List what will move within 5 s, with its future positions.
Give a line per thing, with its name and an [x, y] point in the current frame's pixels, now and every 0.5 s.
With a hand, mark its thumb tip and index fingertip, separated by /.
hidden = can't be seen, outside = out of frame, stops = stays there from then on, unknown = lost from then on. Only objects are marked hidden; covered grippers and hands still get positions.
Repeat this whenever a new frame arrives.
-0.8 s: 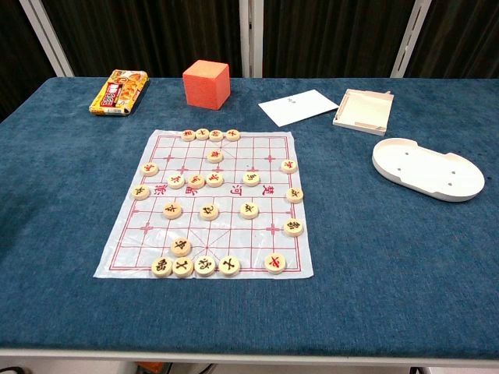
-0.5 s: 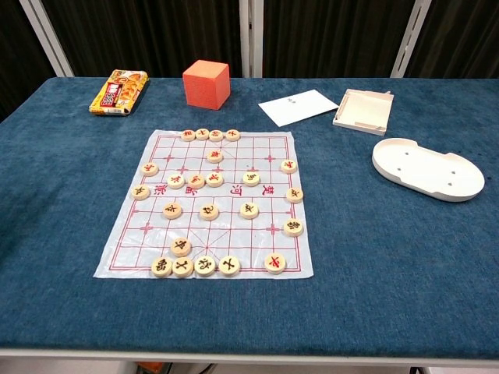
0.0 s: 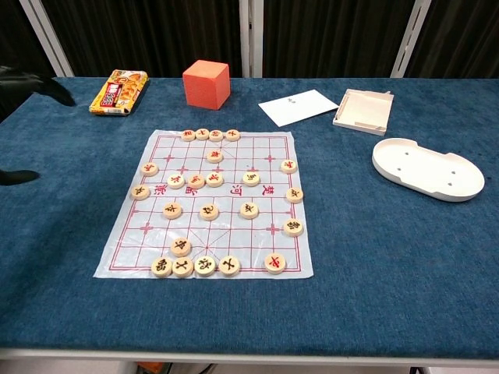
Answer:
round wooden chess piece with black character: [208, 212] [208, 212] [208, 212] [207, 212] [206, 215] [202, 195] [203, 166] [209, 160] [207, 153] [212, 151] [213, 154]
left robot hand: [38, 175]/[74, 104] [127, 203]/[161, 149] [200, 224]/[230, 187] [201, 225]/[218, 200] [202, 226]/[211, 206] [199, 204]/[207, 186] [200, 174]/[208, 157] [206, 167]/[213, 152] [205, 160]/[211, 146] [209, 158]/[215, 144] [211, 160]/[216, 146]

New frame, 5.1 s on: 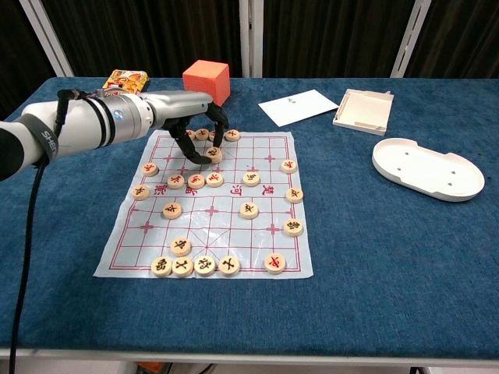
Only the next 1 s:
left robot hand: [211, 161]/[216, 146] [211, 152]/[220, 139] [135, 138]/[153, 85]

